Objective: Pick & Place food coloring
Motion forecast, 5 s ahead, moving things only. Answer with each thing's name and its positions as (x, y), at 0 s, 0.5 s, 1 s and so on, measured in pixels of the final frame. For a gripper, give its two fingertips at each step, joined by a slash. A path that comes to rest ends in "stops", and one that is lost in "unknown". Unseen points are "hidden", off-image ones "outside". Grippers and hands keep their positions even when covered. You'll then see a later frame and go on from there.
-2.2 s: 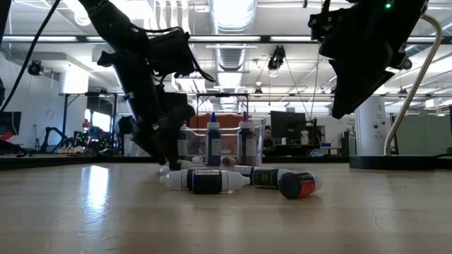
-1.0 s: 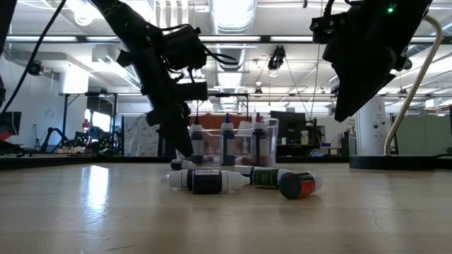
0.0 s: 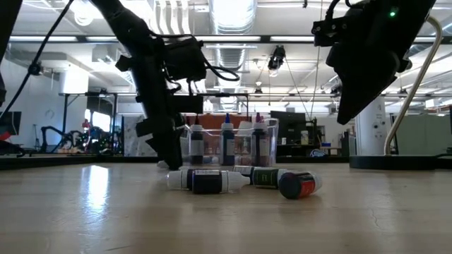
small dark food coloring bottle: (169, 164) (170, 165) (172, 165) (172, 165) (173, 165) (187, 143) (210, 107) (220, 99) hidden hidden hidden
robot's left gripper: (180, 166)/(178, 170) (176, 141)/(180, 143) (158, 164)/(161, 167) (163, 164)/(168, 165) (169, 165)/(173, 165) (171, 170)/(172, 170) (212, 91)/(214, 90) (210, 101)/(220, 101) (207, 65)/(207, 47) (150, 121)/(152, 109) (133, 117)/(131, 106)
robot's right gripper: (341, 123)/(349, 117) (343, 126)/(351, 119) (343, 126)/(351, 120) (340, 126)/(348, 121) (340, 126)/(348, 121) (338, 126)/(347, 121) (338, 126)/(346, 120) (343, 129)/(351, 123) (315, 123)/(309, 122) (284, 120)/(280, 129) (252, 161)/(259, 161)

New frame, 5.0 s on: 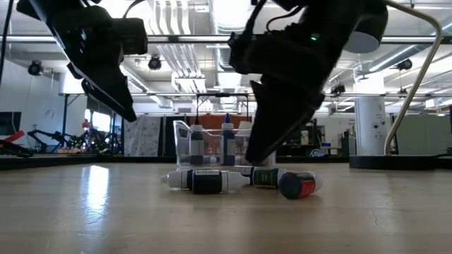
small yellow-label food coloring bottle: (251, 175) (257, 175) (255, 175) (253, 175) (212, 168) (199, 169) (199, 169) (198, 169) (199, 168) (200, 168) (203, 121)
robot's left gripper: (133, 117)/(131, 106) (122, 116)/(119, 102) (125, 113)/(123, 99) (124, 116)/(123, 102) (126, 115)/(126, 101) (119, 133)/(124, 120) (131, 135)/(132, 123) (111, 151)/(113, 142) (106, 153)/(107, 143) stops
robot's right gripper: (252, 161)/(259, 161) (271, 180)/(274, 176) (276, 183)/(272, 178) (270, 182)/(269, 181) (233, 151)/(233, 151) (215, 137)/(227, 143) (202, 117)/(195, 117) (188, 161)/(177, 153) (196, 176)/(182, 168) (206, 178)/(196, 174) (193, 143)/(194, 143)

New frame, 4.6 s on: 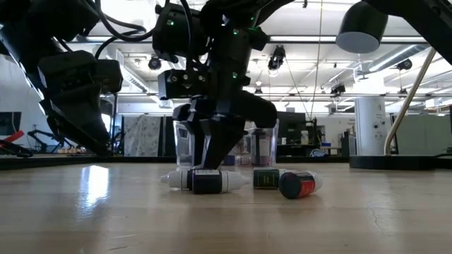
small yellow-label food coloring bottle: (201, 168) (204, 109) (225, 87) hidden hidden hidden hidden hidden hidden hidden hidden
small green-label food coloring bottle: (276, 179) (276, 179) (276, 179) (276, 179) (276, 179) (276, 179) (276, 179) (276, 179) (247, 112) (240, 87) (245, 143)
robot's left gripper: (105, 153)/(107, 143) (105, 153)/(108, 142) (128, 144)/(135, 134) (138, 139)/(148, 126) (136, 140)/(144, 127) (135, 140)/(142, 127) (134, 139)/(140, 125) (134, 139)/(139, 125) (134, 139)/(139, 125) (134, 139)/(140, 124) (131, 141)/(137, 127)
robot's right gripper: (205, 177)/(198, 174) (192, 118)/(195, 118) (217, 85)/(221, 85) (221, 90)/(232, 92) (249, 84)/(246, 90) (283, 122)/(280, 127) (283, 169)/(281, 167) (288, 196)/(286, 191) (250, 143)/(252, 143) (238, 80)/(242, 82) (226, 83)/(237, 88)

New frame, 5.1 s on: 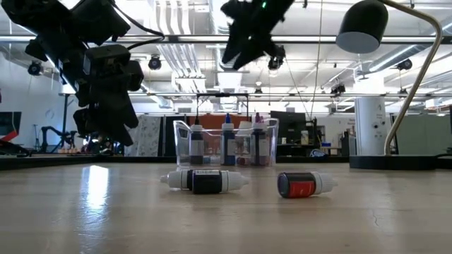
small red-label food coloring bottle: (306, 185) (306, 185) (301, 184) (275, 181) (254, 178) (255, 178) (256, 178) (260, 178) (247, 109) (243, 120) (246, 160)
robot's left gripper: (131, 142)/(137, 128) (135, 140)/(140, 128) (134, 141)/(140, 128) (134, 141)/(139, 129) (134, 141)/(139, 129) (133, 142)/(139, 130) (126, 150)/(132, 138) (123, 152)/(129, 140) (121, 153)/(128, 140) (123, 152)/(130, 139) (132, 145)/(137, 132)
robot's right gripper: (223, 68)/(233, 74) (288, 68)/(275, 78) (350, 159)/(318, 158) (321, 174)/(300, 165) (273, 148)/(265, 143) (278, 159)/(247, 151) (273, 175)/(242, 167) (269, 190)/(251, 184) (226, 122)/(228, 120) (232, 84)/(237, 86) (226, 72)/(235, 79)

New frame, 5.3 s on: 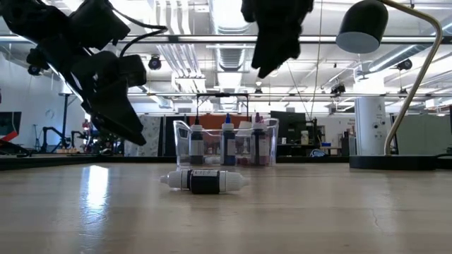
small dark food coloring bottle: (187, 179) (187, 179) (187, 179) (187, 179) (187, 179) (190, 178) (203, 131) (212, 98) (212, 128) (210, 150) (210, 151)
robot's left gripper: (144, 141)/(142, 132) (162, 131)/(154, 124) (185, 153)/(176, 151) (187, 153)/(179, 151) (178, 180)/(171, 184) (188, 191)/(185, 195) (206, 130)/(206, 131) (211, 89)/(213, 88) (213, 112)/(217, 111) (211, 84)/(217, 81) (178, 88)/(182, 77)
robot's right gripper: (253, 70)/(258, 78) (333, 78)/(337, 85) (377, 140)/(377, 133) (370, 166)/(369, 154) (352, 161)/(353, 152) (339, 161)/(340, 152) (314, 139)/(317, 133) (291, 100)/(299, 99) (276, 99)/(285, 98) (270, 108)/(277, 109) (265, 110)/(260, 117)

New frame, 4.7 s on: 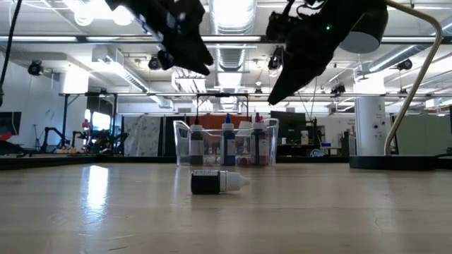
small black food coloring bottle: (219, 182) (219, 182) (217, 182) (210, 181) (211, 182) (209, 171) (198, 119) (207, 100) (231, 118) hidden hidden
robot's left gripper: (209, 74)/(213, 67) (149, 107)/(151, 97) (96, 141)/(94, 136) (99, 130)/(95, 124) (98, 131)/(94, 125) (98, 132)/(96, 125) (97, 132)/(96, 125) (97, 132)/(96, 125) (97, 133)/(96, 125) (92, 132)/(90, 124) (100, 101)/(93, 84)
robot's right gripper: (270, 105)/(273, 105) (286, 138)/(277, 145) (236, 150)/(231, 152) (222, 173)/(220, 170) (236, 189)/(229, 183) (225, 189)/(219, 185) (208, 171)/(210, 171) (213, 73)/(215, 73) (224, 88)/(235, 92) (202, 24)/(214, 33) outside/(202, 2)

